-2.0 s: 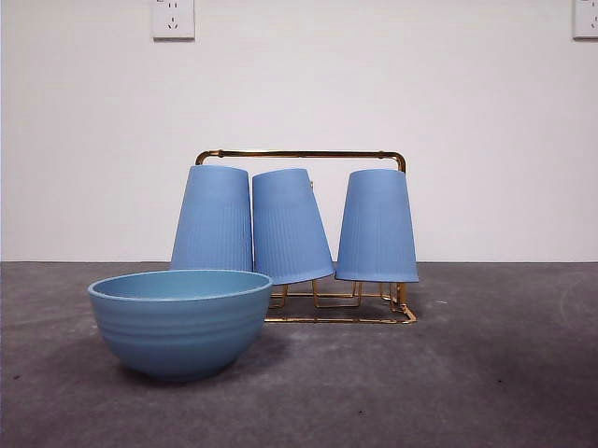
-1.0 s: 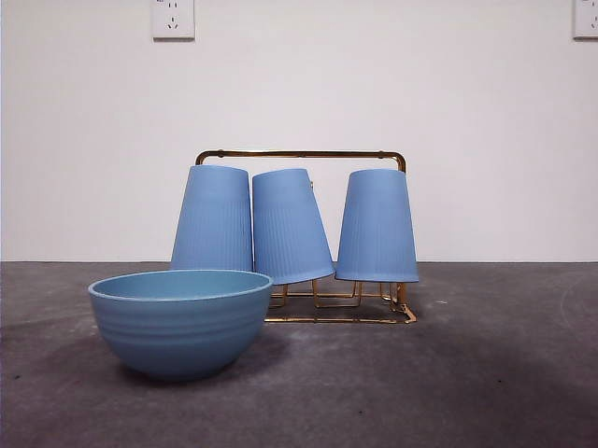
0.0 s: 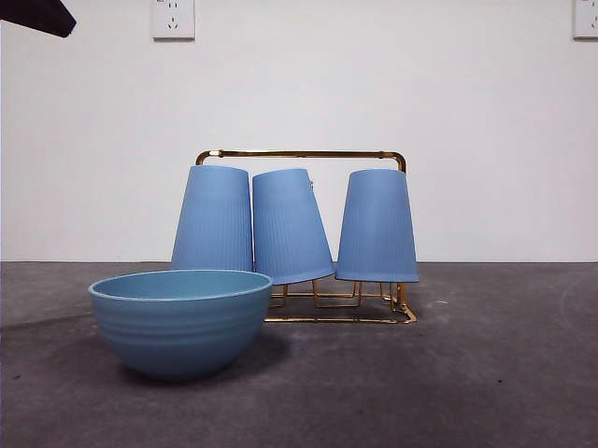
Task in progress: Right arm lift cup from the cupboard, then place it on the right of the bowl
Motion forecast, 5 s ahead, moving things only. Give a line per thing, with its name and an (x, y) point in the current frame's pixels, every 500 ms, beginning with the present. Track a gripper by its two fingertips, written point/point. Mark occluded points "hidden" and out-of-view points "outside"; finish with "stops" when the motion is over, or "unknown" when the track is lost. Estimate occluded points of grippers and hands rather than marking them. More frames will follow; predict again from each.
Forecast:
blue ribbed cup: (377, 227) (377, 227) (377, 227) (377, 227) (377, 227) (377, 227) (379, 226) (381, 146) (385, 105) (399, 118) (328, 149)
left gripper: (75, 22)/(67, 35) (66, 36)/(57, 51) (39, 61)/(33, 69) (22, 44)/(16, 52) (13, 26)/(6, 35) (11, 23)/(4, 32) (12, 21)/(5, 30) (12, 21)/(6, 30) (15, 26)/(9, 36) (64, 75)/(54, 95) (209, 41)/(176, 161)
right gripper: outside outside outside (519, 38)/(561, 100) (405, 69)/(480, 110) (359, 168)/(431, 180) (351, 201)/(412, 200) (358, 118)/(417, 123) (362, 72)/(427, 81) (386, 67)/(458, 99) (341, 89)/(390, 159)

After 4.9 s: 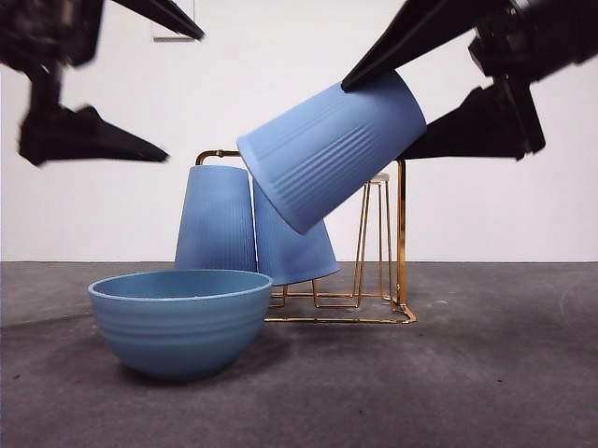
blue ribbed cup: (331, 149) (300, 154) (260, 170) (253, 145) (294, 159) (330, 227) (348, 274) (350, 287) stops
left gripper: (203, 36)/(167, 157) (242, 72)/(226, 182) (247, 95)/(223, 158) (255, 92)/(238, 111) (314, 108)/(297, 123) (366, 196)/(346, 194) (399, 260)/(363, 245) (418, 168)/(345, 176) (429, 65)/(328, 98) outside outside
right gripper: (343, 89)/(394, 157) (322, 95)/(357, 175) (297, 112)/(323, 194) (338, 74)/(360, 169) (469, 48)/(520, 142) outside outside outside outside outside outside

